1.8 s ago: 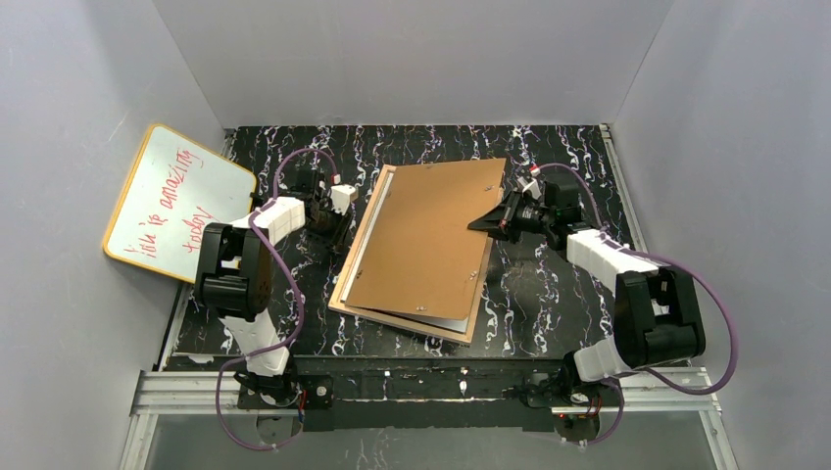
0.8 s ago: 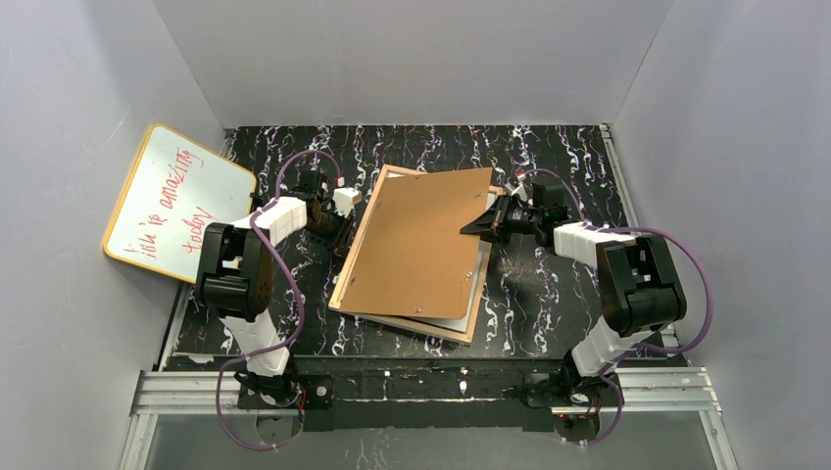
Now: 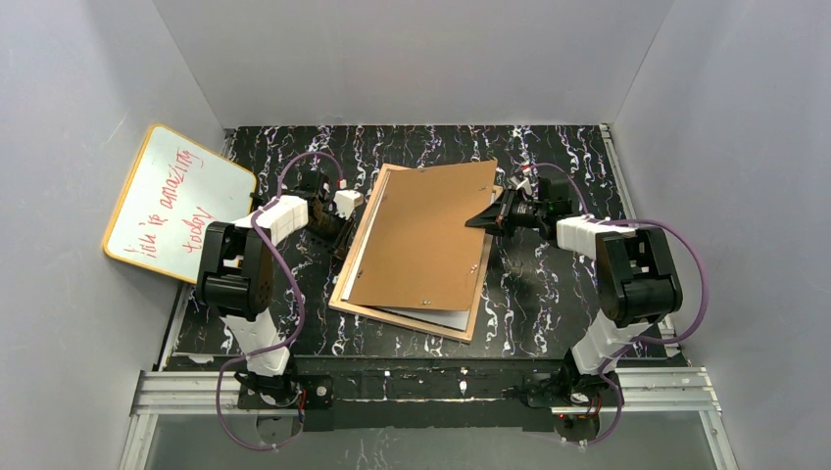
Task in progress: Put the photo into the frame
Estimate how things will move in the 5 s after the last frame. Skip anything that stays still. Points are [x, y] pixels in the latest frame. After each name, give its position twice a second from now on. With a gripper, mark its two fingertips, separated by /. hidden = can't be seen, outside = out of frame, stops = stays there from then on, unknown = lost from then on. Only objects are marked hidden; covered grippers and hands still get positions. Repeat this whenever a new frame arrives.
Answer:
robot's left gripper: [339, 256]/[345, 259] [344, 260]/[348, 262] [341, 269]/[344, 271] [334, 253]/[337, 254] [333, 254]/[341, 256] [341, 271]/[344, 271] stops
robot's right gripper: [468, 222]/[468, 222] [460, 224]/[460, 224] [452, 219]/[455, 223] [445, 225]/[473, 236] [458, 211]/[489, 220] [388, 257]/[410, 261] [363, 287]/[381, 288] [352, 290]/[364, 291] [349, 287]/[357, 287] [350, 280]/[357, 280] [348, 276]/[354, 276]

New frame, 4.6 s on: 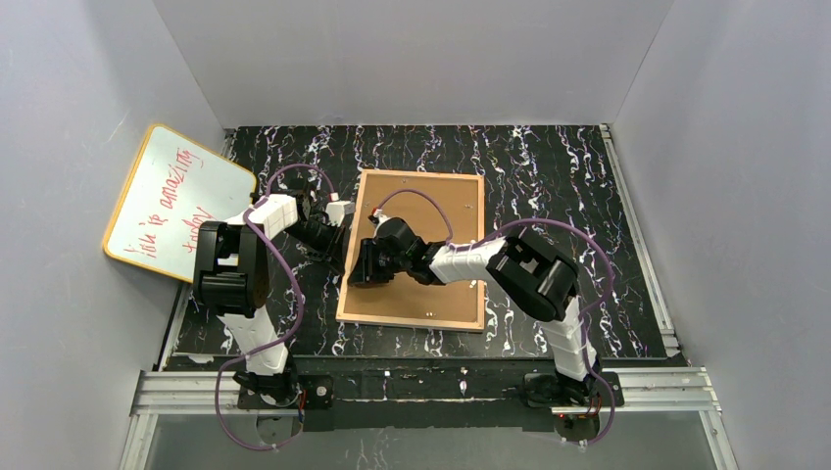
robot's left gripper: [345, 275]/[345, 275] [345, 275]/[345, 275] [343, 272]/[343, 272] [349, 247]/[353, 247] [352, 244]/[352, 244] [352, 244]/[352, 244] [352, 244]/[352, 244] [350, 245]/[350, 245] [334, 264]/[334, 264] [343, 287]/[344, 287] [389, 314]/[391, 316]
robot's right gripper: [349, 279]/[357, 279] [348, 276]/[354, 276] [351, 256]/[363, 258] [383, 212]/[394, 216] [371, 204]/[379, 208] [363, 201]/[370, 205] [361, 198]/[367, 202] [360, 198]/[370, 204] [451, 165]/[469, 181] [468, 198]/[486, 217] [431, 163]/[453, 179]

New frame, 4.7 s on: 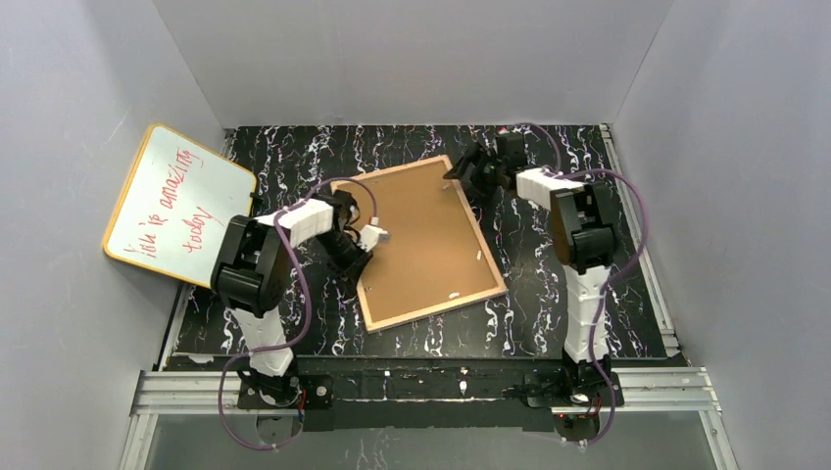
wooden picture frame: [414, 239] [422, 238] [426, 238] [426, 240] [427, 247] [430, 252] stops
brown backing board: [414, 239] [422, 238] [426, 238] [426, 240] [427, 247] [430, 252] stops
robot's left gripper: [355, 297]/[355, 297] [381, 301]/[386, 307] [322, 194]/[332, 196] [326, 205]/[335, 207] [328, 240]/[333, 242] [333, 303]/[336, 305] [333, 275]/[339, 276] [342, 280]/[343, 280] stops
robot's right gripper: [444, 176]/[463, 192] [472, 161]/[494, 180] [503, 226]/[527, 250] [494, 253]/[516, 279] [495, 223]/[516, 248] [497, 197]/[517, 222] [478, 176]/[498, 194] [382, 253]/[399, 259] [352, 264]/[366, 268] [344, 264]/[357, 268] [341, 265]/[353, 268]

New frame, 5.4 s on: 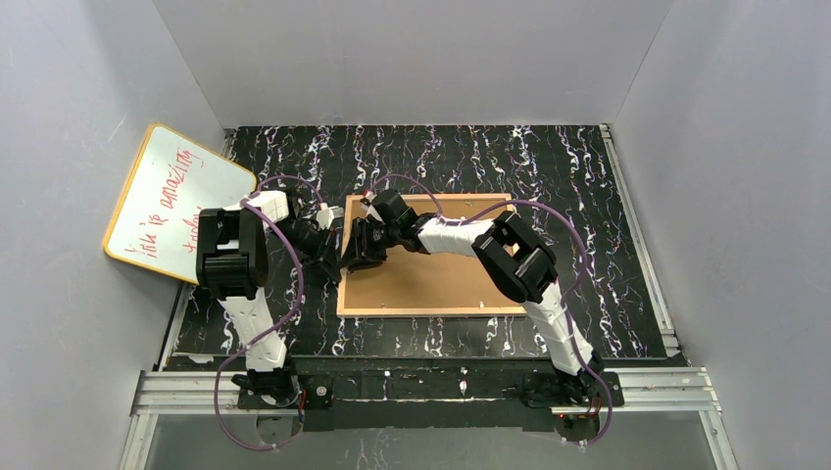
robot's left gripper: [342, 282]/[342, 282] [333, 277]/[334, 277] [333, 300]/[333, 301] [339, 309]/[339, 309] [366, 328]/[369, 332] [350, 236]/[356, 241] [327, 211]/[333, 214] [328, 252]/[334, 255] [342, 298]/[347, 300] [354, 289]/[358, 289] [356, 292]/[358, 292]
robot's right gripper: [339, 265]/[349, 268] [363, 227]/[381, 234] [498, 196]/[521, 218] [496, 217]/[518, 238] [467, 173]/[490, 190] [522, 195]/[544, 220] [506, 240]/[524, 268] [498, 220]/[513, 247] [500, 184]/[516, 210] [428, 215]/[449, 230] [378, 277]/[397, 287]

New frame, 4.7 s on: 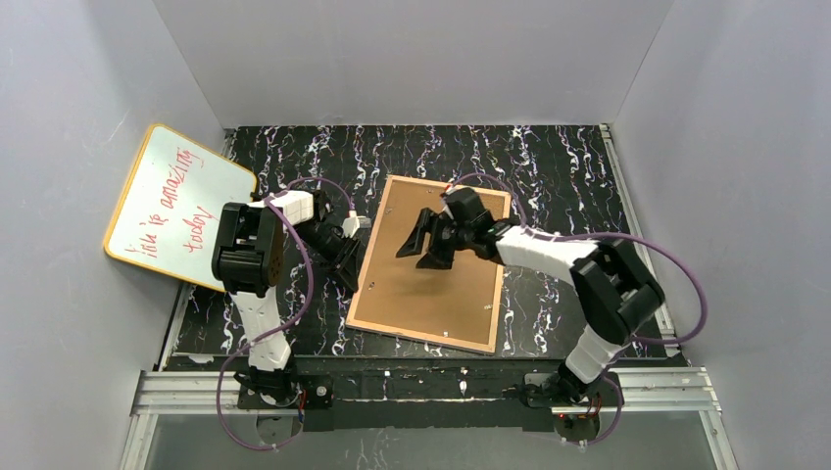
robot's left gripper: [355, 292]/[358, 292] [356, 292]/[358, 292] [356, 292]/[358, 292] [356, 292]/[358, 292] [356, 292]/[357, 292] [356, 292]/[357, 292] [357, 267]/[362, 267] [365, 250]/[367, 249] stops
robot's right gripper: [399, 252]/[418, 263] [370, 280]/[389, 288] [362, 276]/[378, 285] [358, 272]/[372, 280] [354, 275]/[367, 282] [358, 269]/[371, 276] [391, 209]/[405, 218] [387, 207]/[400, 215] [383, 204]/[394, 213] stops

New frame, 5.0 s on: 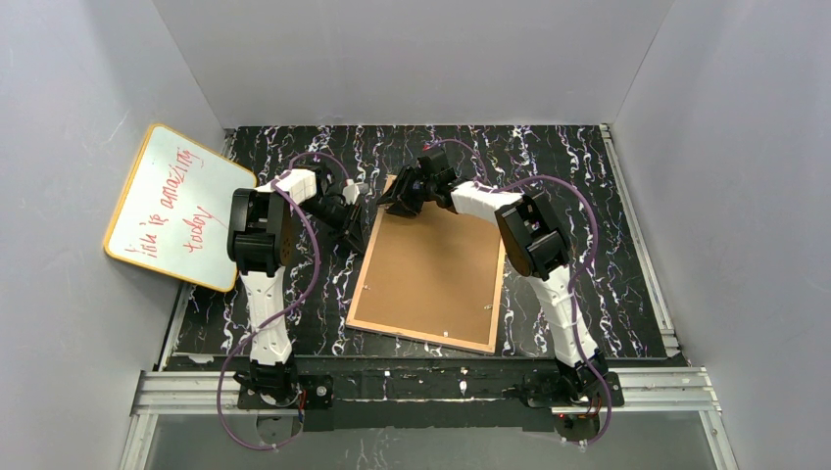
robot's left gripper: [366, 255]/[367, 255] [360, 261]/[361, 261] [349, 281]/[350, 281] [353, 304]/[354, 305] [387, 314]/[389, 315] [378, 248]/[384, 252] [336, 200]/[344, 200] [342, 215]/[348, 216] [340, 265]/[344, 267] [342, 274]/[347, 275] [347, 284]/[349, 284]
robot's right gripper: [378, 201]/[388, 210] [385, 204]/[398, 217] [493, 176]/[510, 200] [497, 210]/[514, 233] [437, 165]/[457, 182] [514, 174]/[535, 199] [512, 243]/[534, 270] [503, 259]/[524, 286] [506, 218]/[528, 242] [468, 196]/[492, 215] [383, 247]/[406, 256]

